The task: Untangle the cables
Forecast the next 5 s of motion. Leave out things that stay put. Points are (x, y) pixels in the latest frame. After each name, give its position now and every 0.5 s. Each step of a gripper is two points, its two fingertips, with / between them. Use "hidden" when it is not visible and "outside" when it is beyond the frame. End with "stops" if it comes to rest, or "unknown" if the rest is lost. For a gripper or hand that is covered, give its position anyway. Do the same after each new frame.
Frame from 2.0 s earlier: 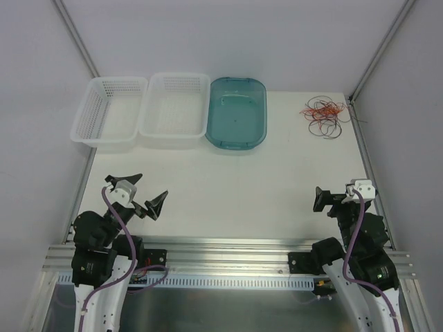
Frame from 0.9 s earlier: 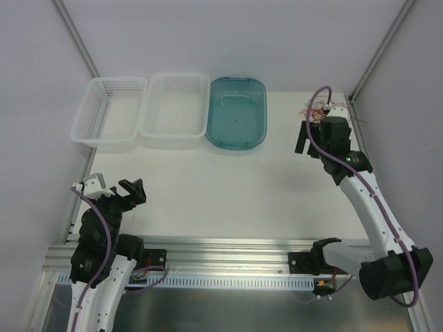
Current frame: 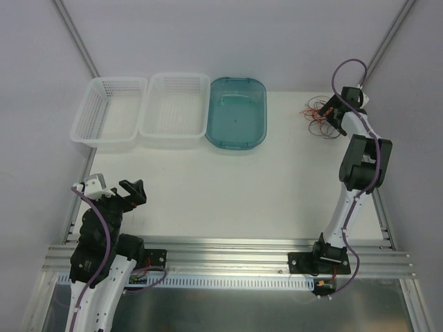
tangle of orange and dark cables: (324, 116) (321, 116) (310, 132) (277, 173) (239, 197) (221, 205) (221, 205) (221, 206) (221, 207) (229, 205) (235, 206)
thin black cable: (325, 120) (322, 119) (313, 135) (283, 176) (246, 202) (227, 209) (228, 210) (228, 210) (229, 210) (237, 208) (244, 209)
thin dark brown cable: (324, 116) (321, 115) (311, 129) (280, 168) (241, 192) (219, 199) (219, 199) (219, 199) (220, 200) (226, 198) (229, 198)
robot's left gripper: (115, 187)/(140, 180) (115, 187)/(140, 179) (118, 187)/(143, 180) (141, 184)/(164, 184) (162, 190)/(182, 192) (172, 192)/(190, 191) (186, 194)/(203, 192) (199, 195)/(206, 194) (201, 194)/(202, 194) (185, 185)/(185, 185) (149, 184)/(150, 184)
robot's right gripper: (323, 116)/(339, 130) (319, 115)/(323, 120) (315, 140)/(315, 140) (283, 182)/(283, 183) (234, 202)/(235, 202) (241, 204)/(257, 196) (242, 209)/(257, 201) (234, 209)/(249, 202) (223, 199)/(234, 195) (241, 196)/(242, 196) (249, 195)/(249, 195)

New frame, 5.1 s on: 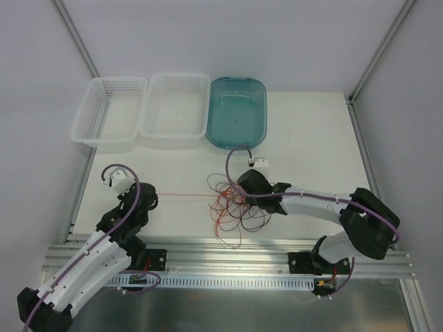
tangle of orange and dark cables: (237, 207) (236, 208) (235, 209) (234, 208) (224, 205) (203, 202) (194, 203) (198, 207) stops
thin black cable: (246, 209) (246, 208) (247, 208) (246, 207) (236, 203) (215, 197) (205, 198) (209, 202) stops
thin dark brown cable: (230, 198) (229, 199) (230, 200) (229, 200) (219, 197) (200, 195) (190, 196) (193, 199) stops
robot's left gripper: (145, 189)/(146, 188) (152, 197)/(165, 191) (203, 187)/(224, 190) (225, 190)/(243, 194) (226, 193)/(227, 193) (195, 191)/(196, 191) (185, 192)/(186, 192) (194, 194)/(195, 194) stops
robot's right gripper: (251, 195)/(251, 195) (239, 192)/(254, 188) (265, 193)/(279, 193) (266, 198)/(271, 199) (272, 195)/(273, 195) (302, 185)/(302, 185) (296, 194)/(309, 197) (241, 196)/(257, 190) (207, 203)/(217, 201) (201, 199)/(205, 199) (202, 201)/(207, 201)

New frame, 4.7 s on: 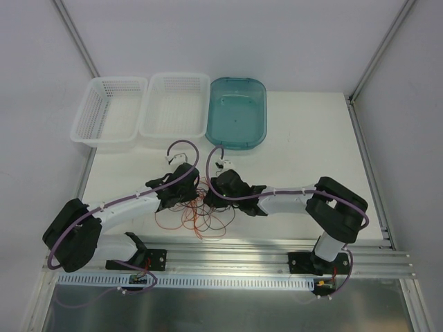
tangle of orange and dark cables: (197, 209) (197, 208) (197, 207) (196, 206) (195, 205) (194, 204) (189, 203) (185, 201) stops
thin black cable: (208, 204) (209, 203) (209, 202) (210, 202) (211, 202) (213, 201) (227, 192) (264, 175) (292, 183) (291, 159) (272, 113)
thin dark brown cable: (192, 201) (192, 201) (192, 201) (191, 201) (188, 201) (186, 201) (182, 201) (177, 200) (176, 200) stops
robot's left gripper: (194, 192)/(195, 192) (195, 193)/(196, 192) (192, 192)/(193, 192) (189, 192)/(190, 192) (187, 193)/(188, 193) (186, 194)/(187, 193) (178, 194)/(179, 193) (172, 193)/(173, 192) (169, 192)/(173, 191) (164, 180)/(187, 174) (148, 171)/(174, 167)
robot's right gripper: (204, 200)/(207, 200) (200, 201)/(205, 201) (207, 203)/(207, 203) (214, 199)/(214, 198) (226, 204)/(226, 204) (226, 207)/(227, 207) (250, 189)/(250, 189) (325, 172)/(325, 172) (310, 176)/(310, 176) (292, 174)/(292, 174) (280, 102)/(280, 102)

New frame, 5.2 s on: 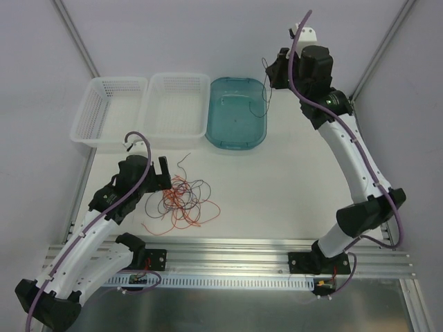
tangle of orange and dark cables: (182, 201) (182, 201) (182, 201) (182, 201) (182, 201) (191, 198) (222, 192) (231, 198) (232, 199) (232, 199) (235, 195)
thin black cable: (262, 91) (235, 112) (230, 123) (231, 127) stops
thin dark brown cable: (172, 201) (172, 201) (172, 201) (172, 201) (172, 201) (181, 197) (213, 189) (220, 195) (221, 197) (221, 197) (215, 192)
robot's left gripper: (143, 178)/(169, 175) (142, 178)/(168, 176) (142, 178)/(169, 176) (143, 179)/(169, 177) (140, 178)/(166, 176) (142, 179)/(168, 177) (157, 186)/(181, 182) (179, 190)/(199, 190) (203, 182)/(215, 188) (207, 183)/(216, 189) (212, 186)/(213, 187)
robot's right gripper: (268, 69)/(268, 69) (241, 84)/(243, 84) (229, 110)/(246, 107) (204, 180)/(219, 173) (187, 196)/(199, 191) (196, 192)/(196, 192) (239, 189)/(239, 189) (246, 195)/(246, 195) stops

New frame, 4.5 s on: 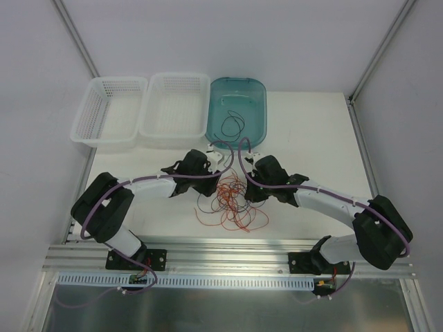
tangle of orange and dark cables: (232, 199) (235, 195) (239, 191) (241, 191) (241, 195) (244, 199) (258, 197) (274, 197) (278, 201) stops
thin dark brown cable: (221, 197) (215, 192) (208, 187) (204, 186) (204, 190) (208, 191) (198, 190) (184, 189) (185, 184) (185, 148) (174, 102)
robot's left gripper: (207, 183)/(216, 189) (212, 186)/(213, 187) (203, 179)/(203, 180) (163, 177)/(164, 177) (184, 186)/(185, 186) (186, 182)/(187, 182) (163, 180)/(164, 179) (143, 188)/(144, 187) (156, 186)/(156, 186) (157, 132)/(158, 132) (145, 63)/(146, 63)
robot's right gripper: (246, 197)/(246, 197) (246, 197)/(246, 197) (260, 193)/(260, 193) (274, 193)/(275, 193) (247, 188)/(260, 183) (229, 198)/(242, 194) (250, 191)/(250, 191) (286, 187)/(286, 187) (266, 186)/(283, 186) (263, 183)/(287, 179) (265, 187)/(288, 183)

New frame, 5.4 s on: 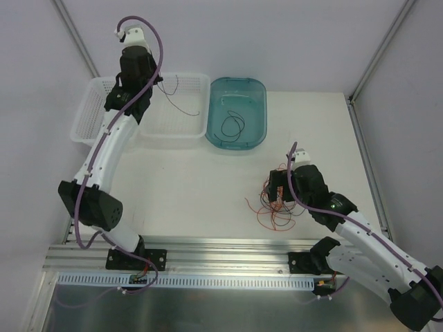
tangle of orange and dark cables: (278, 201) (278, 201) (278, 201) (271, 201) (241, 203) (240, 202) (240, 200) stops
thin dark brown cable: (174, 96) (174, 119) stops
robot's left gripper: (149, 67)/(150, 67) (154, 105)/(174, 103) (181, 135)/(204, 133) (188, 194)/(210, 195) (187, 196)/(208, 196) (197, 207)/(216, 210) (212, 212)/(223, 214) (212, 218)/(222, 220) (216, 219)/(217, 219) (209, 217)/(210, 217) (197, 205)/(198, 205)
robot's right gripper: (266, 188)/(290, 184) (273, 190)/(297, 186) (278, 190)/(303, 190) (265, 200)/(284, 199) (228, 200)/(234, 198) (230, 191)/(248, 185) (248, 192)/(271, 185) (248, 192)/(271, 186) (242, 195)/(264, 189) (237, 202)/(246, 199) (264, 194)/(264, 194)

